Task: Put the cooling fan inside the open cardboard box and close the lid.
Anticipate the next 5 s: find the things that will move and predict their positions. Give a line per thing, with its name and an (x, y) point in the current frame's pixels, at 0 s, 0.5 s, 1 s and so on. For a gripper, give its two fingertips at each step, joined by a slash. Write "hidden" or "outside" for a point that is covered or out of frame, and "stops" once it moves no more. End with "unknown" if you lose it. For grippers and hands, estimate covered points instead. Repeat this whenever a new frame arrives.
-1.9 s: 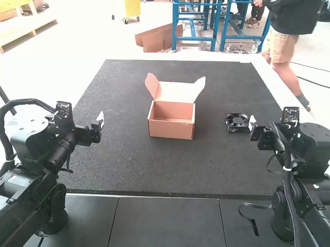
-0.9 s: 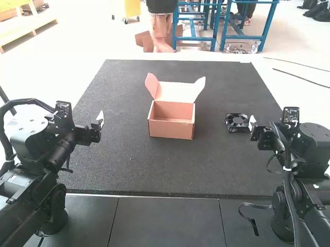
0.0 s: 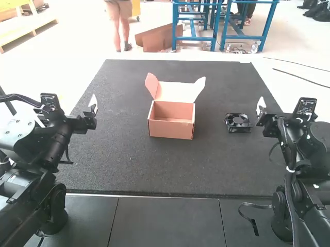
robot's left gripper: (61, 97)/(91, 98) (58, 66)/(90, 67) (69, 47)/(100, 49) (89, 67)/(116, 73) (97, 69)/(123, 75) (99, 70)/(124, 76) (99, 72)/(125, 78) (99, 73)/(124, 79) (99, 70)/(124, 76) stops
robot's right gripper: (262, 102)/(293, 103) (268, 74)/(298, 78) (264, 54)/(293, 59) (265, 80)/(294, 84) (258, 103)/(282, 105) (251, 114)/(273, 115) (248, 114)/(269, 115) (248, 118)/(269, 119) (247, 119)/(267, 121) (250, 123)/(261, 124) (251, 124)/(252, 124)

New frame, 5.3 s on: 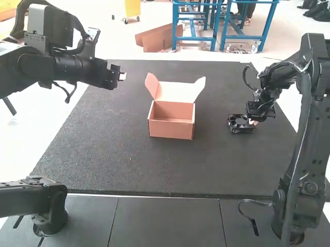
black cooling fan: (241, 124) (244, 102) (219, 87) (180, 84) (172, 94) (171, 107) (173, 117) (173, 123) stops
robot's left gripper: (96, 70)/(122, 75) (97, 71)/(123, 77) (99, 79)/(124, 84) (98, 78)/(123, 83) (98, 79)/(123, 84) (98, 78)/(123, 84) (97, 73)/(123, 78) (97, 75)/(123, 78) (98, 70)/(122, 71) (110, 74)/(132, 76) (119, 77)/(140, 78)
robot's right gripper: (251, 124)/(251, 124) (256, 103)/(256, 103) (232, 89)/(232, 89) (193, 86)/(193, 86) (183, 96)/(183, 96) (182, 107)/(182, 107) (179, 113)/(186, 114) (166, 87)/(184, 92) (193, 77)/(213, 73) (197, 76)/(217, 71) (198, 73)/(219, 70)

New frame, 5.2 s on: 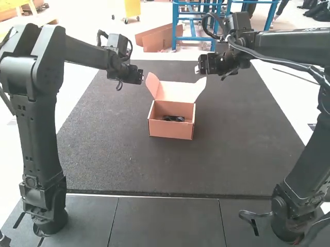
robot's left gripper: (122, 77)/(142, 79) (133, 80)/(153, 82) (136, 81)/(155, 82) (136, 80)/(155, 82) (136, 81)/(155, 82) (136, 81)/(155, 82) (136, 81)/(155, 82) (137, 80)/(156, 82) (136, 82)/(156, 84) (134, 76)/(154, 77) (133, 79)/(153, 80)
robot's right gripper: (197, 71)/(217, 70) (202, 81)/(221, 81) (202, 80)/(216, 81) (203, 80)/(210, 81) (202, 85)/(207, 86) (203, 81)/(206, 81) (204, 81)/(204, 81) (195, 80)/(195, 80) (193, 81)/(193, 81) (188, 88)/(188, 88) (189, 91)/(189, 91)

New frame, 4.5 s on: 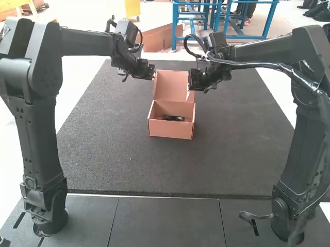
cardboard box with hinged lid: (172, 105) (173, 104) (173, 104) (173, 106) (173, 110) (173, 111) (173, 111) (173, 111) (173, 111) (173, 113) (173, 117)
robot's left gripper: (134, 76)/(154, 77) (133, 79)/(153, 80) (134, 82)/(154, 84) (137, 89)/(158, 91) (132, 95)/(153, 98) (128, 100)/(150, 102) (120, 102)/(142, 105) (111, 73)/(134, 75) (135, 66)/(157, 69) (150, 79)/(170, 83) (152, 92)/(172, 96)
robot's right gripper: (188, 88)/(188, 88) (189, 91)/(189, 91) (190, 95)/(190, 95) (190, 99)/(190, 99) (192, 112)/(192, 112) (190, 117)/(198, 115) (186, 105)/(205, 102) (192, 89)/(213, 86) (198, 90)/(219, 87) (199, 92)/(220, 89) (201, 89)/(221, 87)

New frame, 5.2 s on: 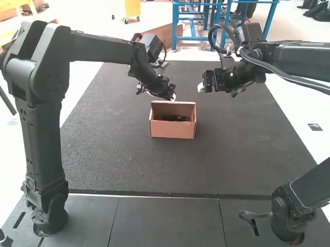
robot's left gripper: (154, 97)/(174, 101) (156, 110)/(176, 114) (157, 111)/(176, 114) (150, 61)/(172, 61) (136, 55)/(158, 57) (99, 60)/(126, 67) (80, 83)/(109, 92) (70, 67)/(101, 75) (68, 82)/(98, 91) (61, 96)/(90, 99) (67, 112)/(94, 115)
robot's right gripper: (200, 89)/(221, 87) (200, 92)/(221, 89) (200, 92)/(221, 89) (204, 77)/(225, 74) (226, 67)/(251, 66) (236, 78)/(264, 76) (246, 79)/(275, 77) (255, 69)/(287, 67) (252, 89)/(281, 88) (262, 99)/(288, 102) (272, 117)/(300, 123)

